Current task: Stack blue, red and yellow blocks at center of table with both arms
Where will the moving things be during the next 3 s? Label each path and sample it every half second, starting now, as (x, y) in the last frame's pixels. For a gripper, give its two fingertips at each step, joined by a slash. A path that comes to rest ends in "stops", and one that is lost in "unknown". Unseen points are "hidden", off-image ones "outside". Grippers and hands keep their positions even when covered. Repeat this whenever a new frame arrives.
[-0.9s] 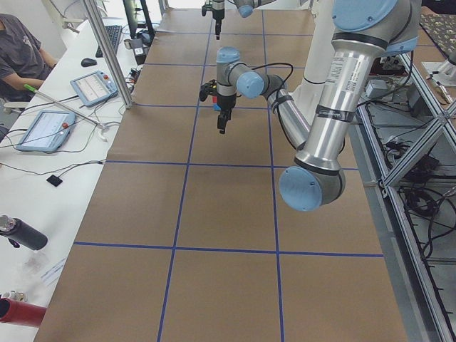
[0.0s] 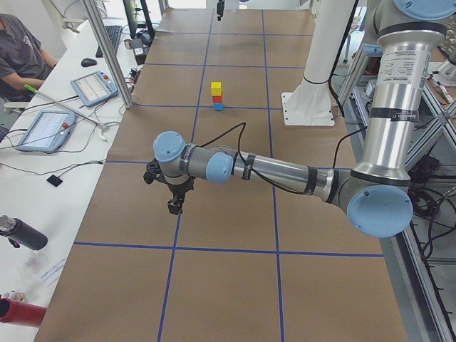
robot's left gripper: (180, 212)/(190, 191) (176, 215)/(184, 192) (184, 227)/(190, 204) (200, 237)/(205, 213) (211, 233)/(214, 209) stops
robot's right gripper: (221, 22)/(223, 18) (219, 21)/(220, 16) (217, 16)/(218, 11) (218, 14)/(219, 9) stops

